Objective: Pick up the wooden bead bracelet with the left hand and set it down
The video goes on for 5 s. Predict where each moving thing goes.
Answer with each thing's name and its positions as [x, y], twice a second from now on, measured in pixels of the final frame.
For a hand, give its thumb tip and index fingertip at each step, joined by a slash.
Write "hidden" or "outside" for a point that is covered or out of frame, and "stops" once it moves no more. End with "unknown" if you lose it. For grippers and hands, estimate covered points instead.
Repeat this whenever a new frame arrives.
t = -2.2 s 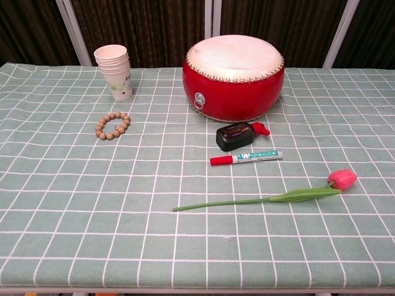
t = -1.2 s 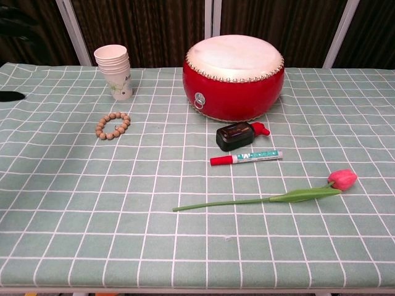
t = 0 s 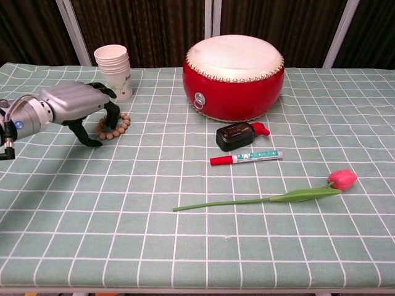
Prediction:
wooden bead bracelet: [113, 126] [114, 125] [114, 124] [112, 116] [106, 103] [101, 93] [103, 97] [103, 96] [97, 97] [92, 100] [92, 101]
left robot hand: [101, 144]/[112, 128] [105, 141]/[108, 131] [106, 136]/[109, 129] [104, 112]/[107, 108] [90, 84]/[99, 87] [82, 66]/[98, 80] [89, 76]/[101, 83] [93, 82]/[101, 83] [91, 81]/[96, 83] [87, 84]/[91, 85] [81, 67]/[90, 86]

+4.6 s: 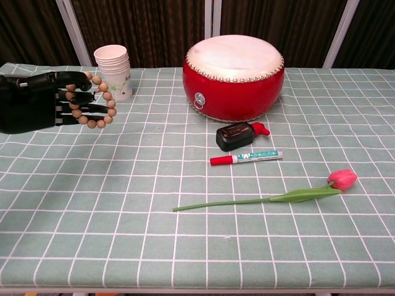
wooden bead bracelet: [91, 100] [93, 101] [90, 102] [88, 101] [93, 101] [97, 102] [96, 103] [96, 104] [98, 103] [101, 104] [104, 103]
left robot hand: [87, 86]/[90, 85] [79, 62]/[90, 86] [86, 77]/[87, 88] [81, 73]/[86, 88] [79, 75]/[93, 91] [81, 79]/[98, 93] [86, 84]/[98, 95] [86, 85]/[97, 96] [87, 85]/[99, 96] [90, 90]/[106, 96] [89, 88]/[111, 94]

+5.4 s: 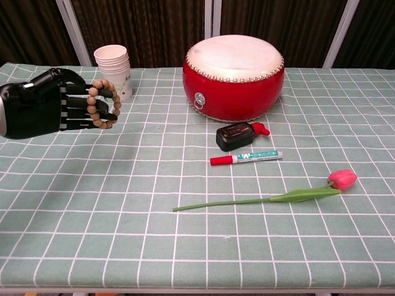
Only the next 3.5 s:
wooden bead bracelet: [104, 104] [102, 106] [100, 106] [102, 104] [102, 102] [109, 115] [121, 153] [122, 161]
left robot hand: [85, 86]/[112, 95] [92, 89]/[106, 98] [91, 89]/[102, 98] [86, 92]/[101, 97] [87, 97]/[104, 95] [90, 108]/[110, 97] [87, 131]/[101, 109] outside

